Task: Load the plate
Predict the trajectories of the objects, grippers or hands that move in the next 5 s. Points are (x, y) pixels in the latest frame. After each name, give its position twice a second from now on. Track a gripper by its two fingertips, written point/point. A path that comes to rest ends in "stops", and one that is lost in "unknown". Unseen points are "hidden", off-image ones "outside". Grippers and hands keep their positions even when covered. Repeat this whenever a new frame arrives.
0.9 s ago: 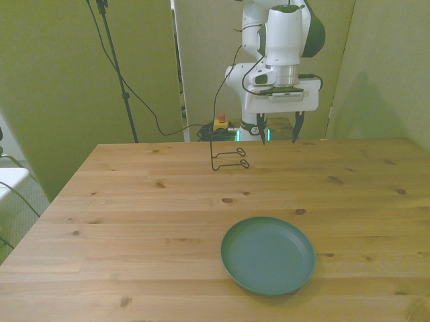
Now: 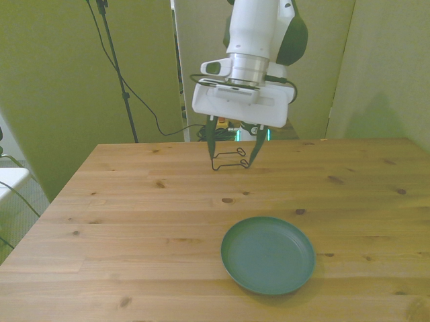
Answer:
green plate: (268, 256) (268, 256) (268, 256) (268, 256) (268, 256) (268, 256) (268, 256) (269, 255) (271, 254) (272, 253) (275, 234)
robot gripper: (212, 160)/(249, 167) (206, 180)/(243, 187) (199, 200)/(237, 208) (191, 215)/(228, 221) (195, 231)/(231, 235) (209, 242)/(245, 245) (219, 245)/(250, 247) (223, 244)/(246, 246) (225, 241)/(240, 244) (226, 238)/(234, 241) (230, 217)/(234, 220)

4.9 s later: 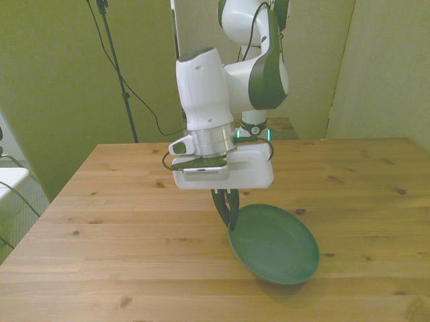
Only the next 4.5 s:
green plate: (274, 244) (277, 191) (273, 139) (256, 121) (246, 123) (234, 120) (219, 123) (220, 134) (219, 137) (222, 138)
robot gripper: (228, 228)/(232, 231) (235, 174)/(239, 175) (238, 121)/(241, 119) (227, 102)/(230, 100) (225, 99)/(229, 98) (220, 93)/(224, 93) (209, 95)/(212, 96) (211, 106)/(214, 108) (209, 107)/(212, 110) (210, 101)/(223, 113)

